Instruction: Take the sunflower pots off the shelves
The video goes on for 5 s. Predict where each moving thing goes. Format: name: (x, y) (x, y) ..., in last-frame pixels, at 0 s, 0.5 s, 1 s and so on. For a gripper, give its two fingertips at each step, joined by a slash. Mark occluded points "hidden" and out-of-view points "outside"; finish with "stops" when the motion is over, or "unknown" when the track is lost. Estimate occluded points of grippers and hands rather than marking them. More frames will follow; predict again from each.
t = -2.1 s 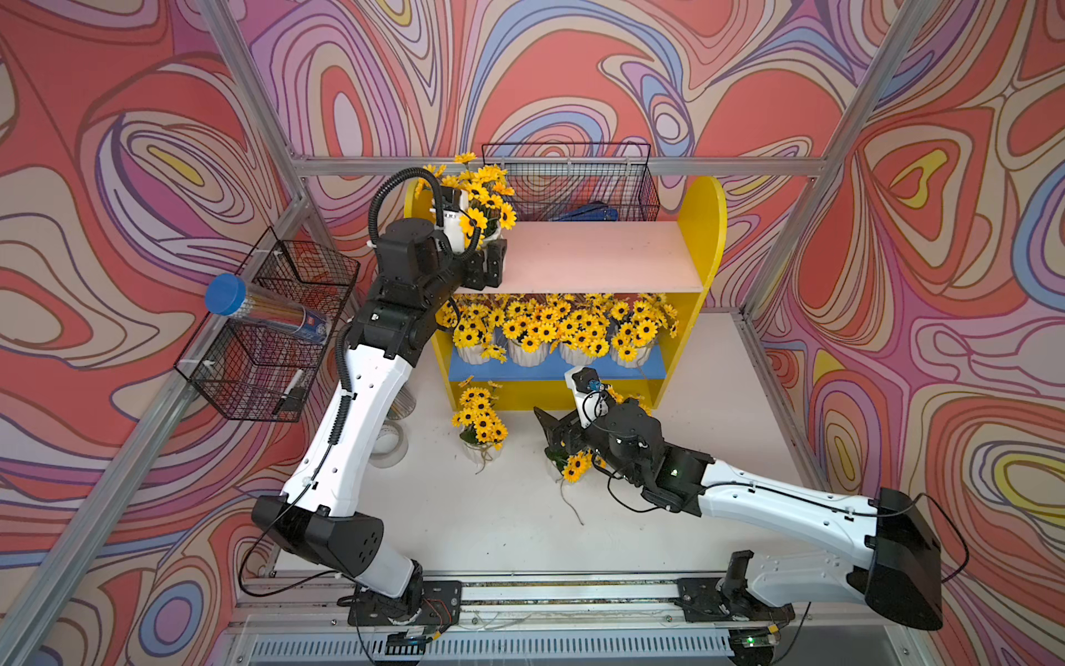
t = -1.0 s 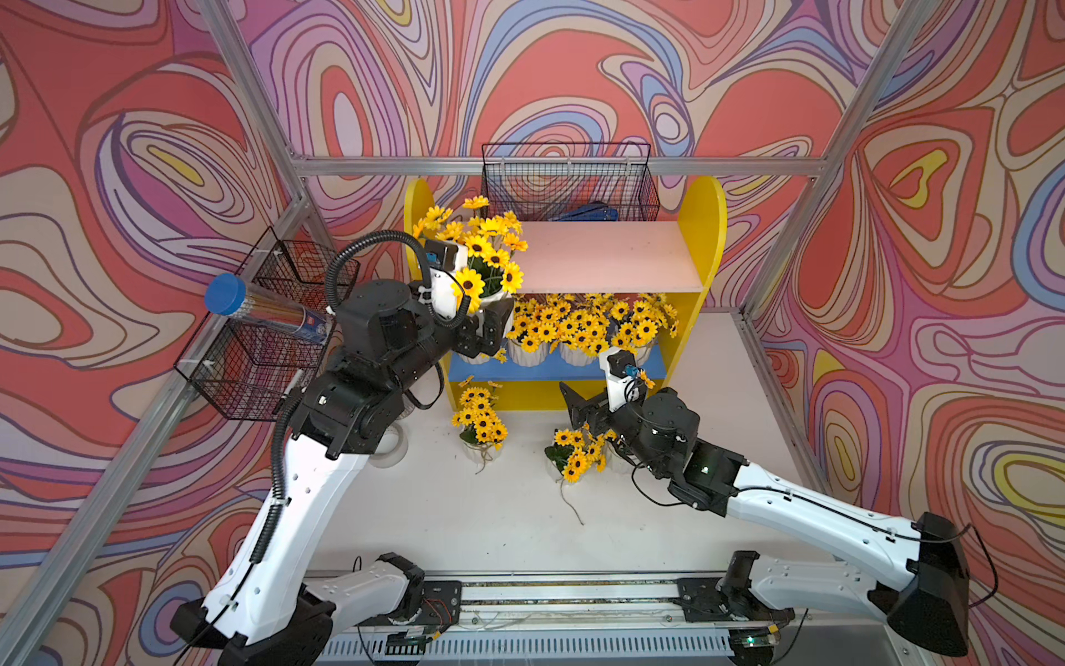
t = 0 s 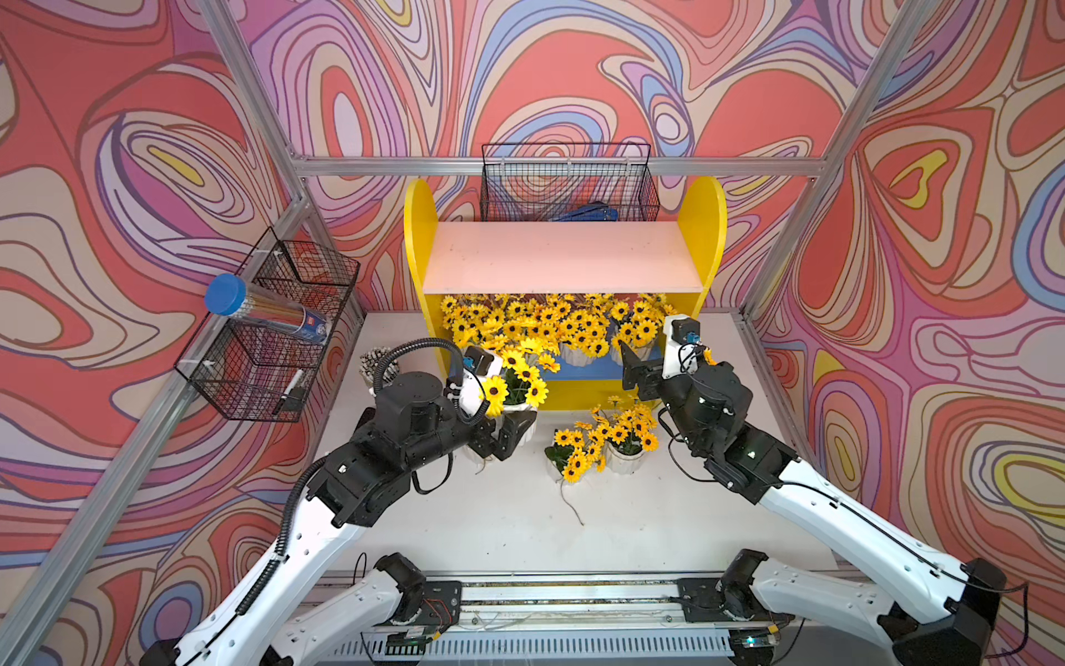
sunflower pot: (514, 380) (561, 421) (612, 440) (634, 463) (649, 475) (653, 477) (656, 479) (661, 478) (664, 477) stops
robot's left gripper: (497, 386)/(535, 415) (541, 415)/(574, 454) (584, 441)/(614, 482) (614, 464)/(641, 505) (625, 477)/(650, 516) (630, 484)/(654, 523) (635, 481)/(660, 519) (644, 473)/(670, 510) (647, 472)/(673, 508) (647, 474)/(673, 512) (637, 485)/(663, 526)
robot's right gripper: (623, 344)/(672, 336) (660, 315)/(710, 317) (680, 304)/(731, 310) (680, 304)/(731, 310) (677, 309)/(727, 314) (675, 309)/(724, 314) (668, 315)/(716, 318) (676, 318)/(724, 321) stops

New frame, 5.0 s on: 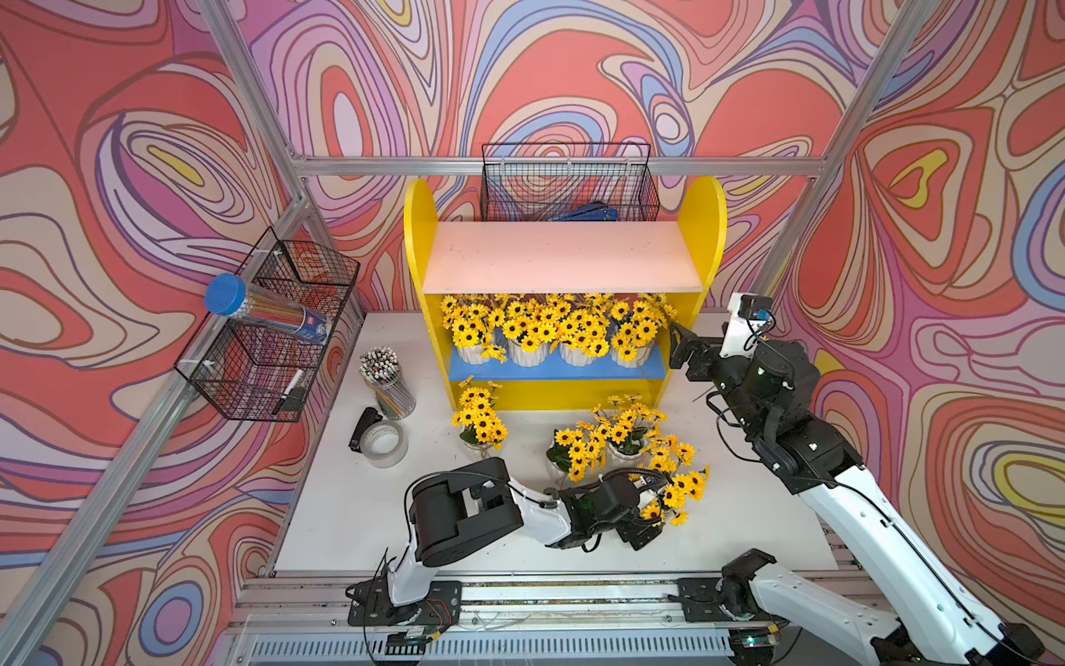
robot's left gripper: (637, 485)/(664, 526) (616, 498)/(640, 542) (591, 487)/(618, 533) (511, 422)/(553, 461) (458, 374)/(508, 392) stops
robot's right gripper: (672, 324)/(722, 325) (674, 324)/(724, 325) (667, 326)/(716, 325) (652, 331)/(694, 330) (639, 351)/(678, 351) (617, 365)/(657, 365) (612, 347)/(652, 349) (610, 332)/(650, 335) stops

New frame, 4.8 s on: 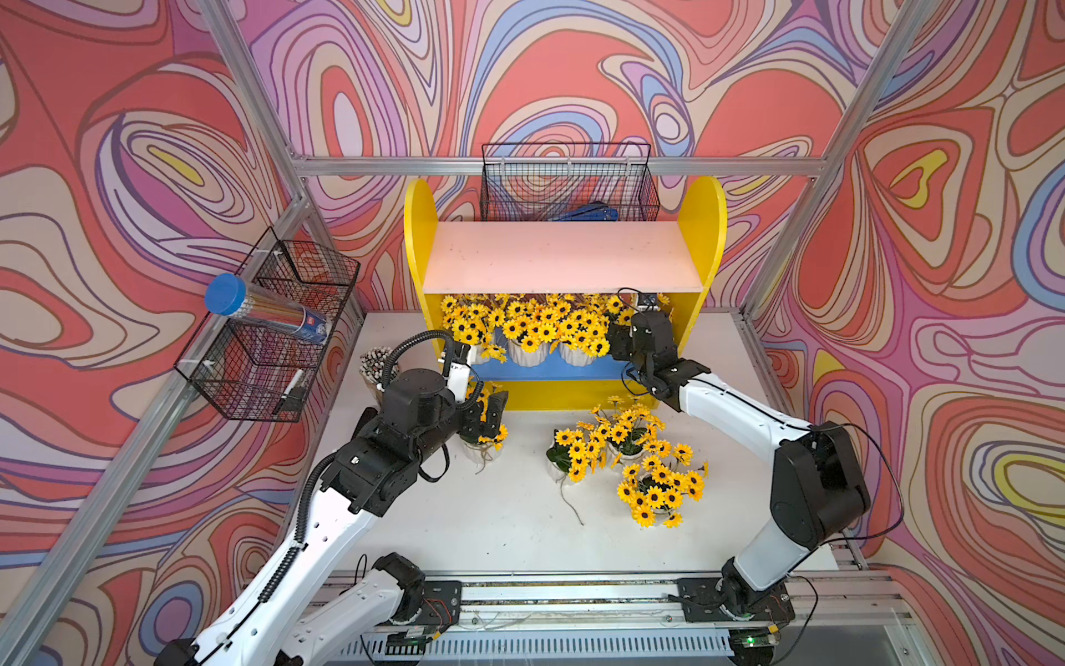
sunflower pot: (636, 326) (637, 329) (640, 332) (642, 335) (641, 336) (637, 339) (633, 346) (626, 356) (589, 390) (532, 440) (496, 479)
robot's left gripper: (459, 378)/(507, 394) (459, 378)/(507, 394) (460, 378)/(508, 393) (461, 378)/(508, 394) (461, 378)/(508, 394) (461, 378)/(508, 393) (462, 378)/(509, 393) (462, 378)/(509, 393) (459, 391)/(506, 402) (437, 416)/(486, 419) (412, 413)/(464, 411)
robot's right gripper: (610, 328)/(644, 329) (613, 333)/(648, 334) (619, 342)/(653, 342) (621, 348)/(656, 347) (619, 348)/(653, 345) (615, 348)/(651, 344) (610, 353)/(646, 346) (608, 374)/(645, 364) (577, 403)/(611, 385) (522, 468)/(550, 436) (490, 507)/(514, 474)

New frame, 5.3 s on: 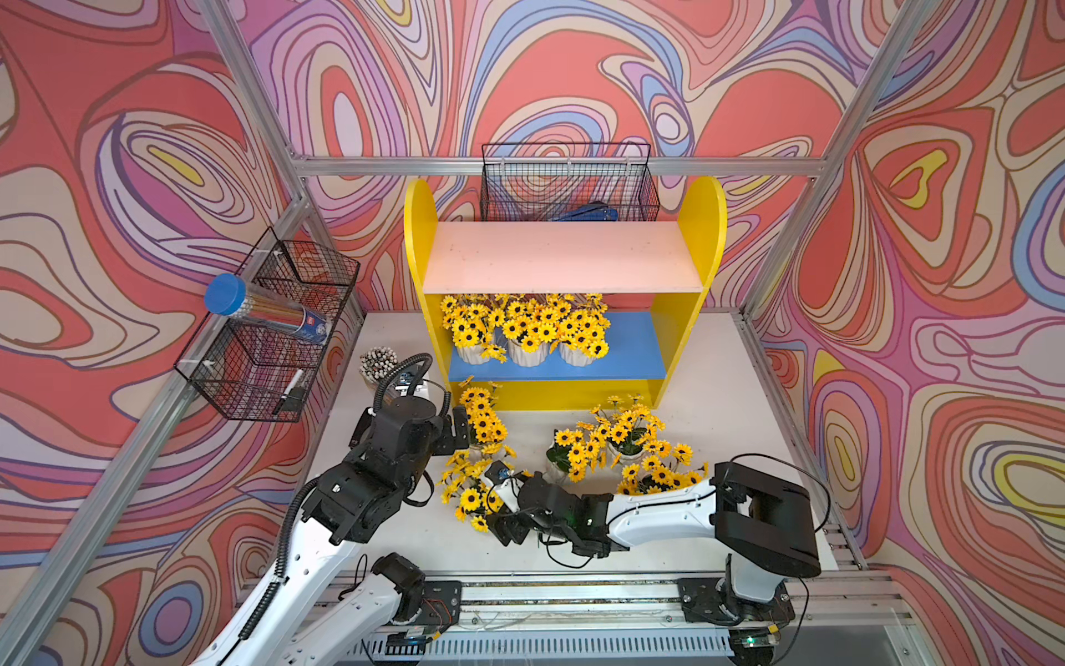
robot's left gripper: (410, 409)/(463, 407) (411, 405)/(464, 404) (411, 403)/(465, 402) (417, 402)/(469, 403) (428, 388)/(480, 391) (453, 364)/(503, 373) (465, 360)/(513, 372) (469, 367)/(515, 382) stops
robot's right gripper: (478, 517)/(500, 485) (467, 516)/(490, 483) (470, 522)/(497, 483) (499, 519)/(525, 477) (521, 499)/(549, 459) (529, 434)/(562, 402) (582, 372)/(620, 354) (583, 359)/(621, 344) (567, 350)/(603, 335) (560, 335)/(595, 320) (558, 333)/(589, 320)

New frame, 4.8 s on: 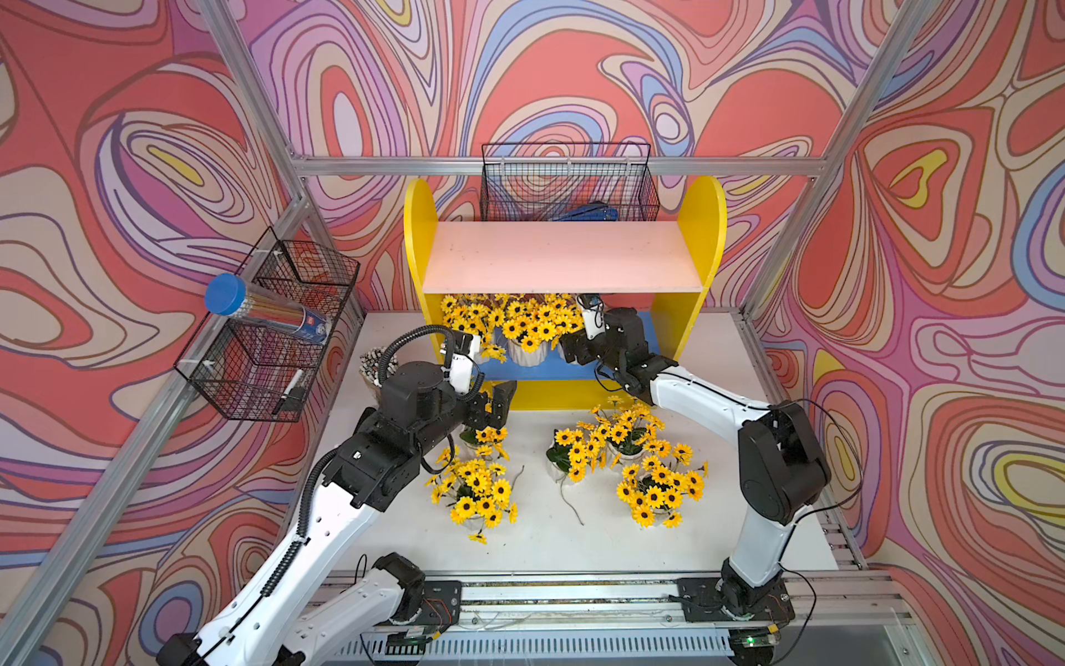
sunflower pot: (576, 326) (576, 326) (587, 330) (606, 333) (598, 352) (584, 376) (566, 431) (545, 486) (533, 500) (523, 501) (510, 491)
robot's left gripper: (469, 367)/(515, 383) (468, 367)/(515, 383) (469, 368)/(516, 384) (470, 368)/(516, 384) (470, 369)/(517, 384) (490, 383)/(532, 399) (469, 403)/(512, 421) (461, 397)/(507, 412) (456, 396)/(503, 408) stops
robot's right gripper: (558, 334)/(590, 320) (558, 333)/(589, 320) (572, 335)/(604, 321) (589, 340)/(624, 325) (589, 367)/(624, 350) (570, 393)/(604, 369) (557, 451)/(586, 417) (541, 507)/(565, 468) (529, 522)/(552, 485) (523, 523)/(547, 488) (514, 505)/(539, 474)

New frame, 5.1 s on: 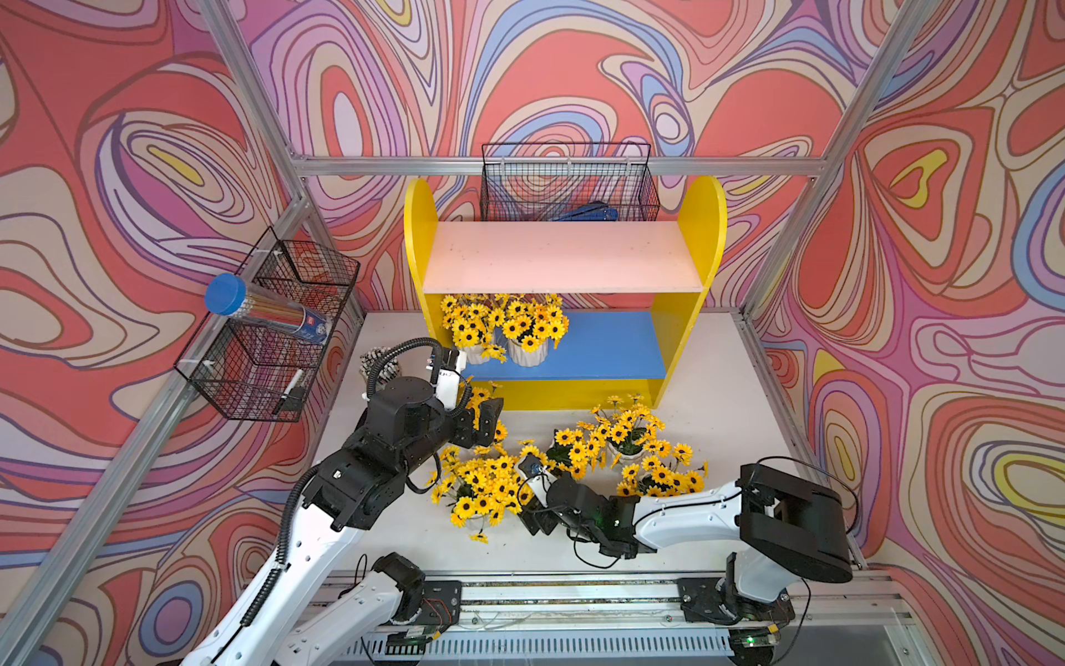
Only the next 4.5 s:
robot's left gripper: (454, 387)/(502, 401) (453, 386)/(501, 400) (454, 386)/(502, 400) (456, 387)/(504, 402) (457, 383)/(505, 399) (457, 380)/(505, 397) (437, 379)/(489, 390) (424, 382)/(477, 390) stops
robot's right gripper: (511, 503)/(537, 472) (511, 503)/(540, 469) (514, 505)/(543, 466) (520, 514)/(547, 470) (513, 486)/(544, 439) (537, 412)/(575, 378) (554, 376)/(593, 351) (527, 356)/(561, 336) (512, 343)/(545, 325) (507, 333)/(538, 315)

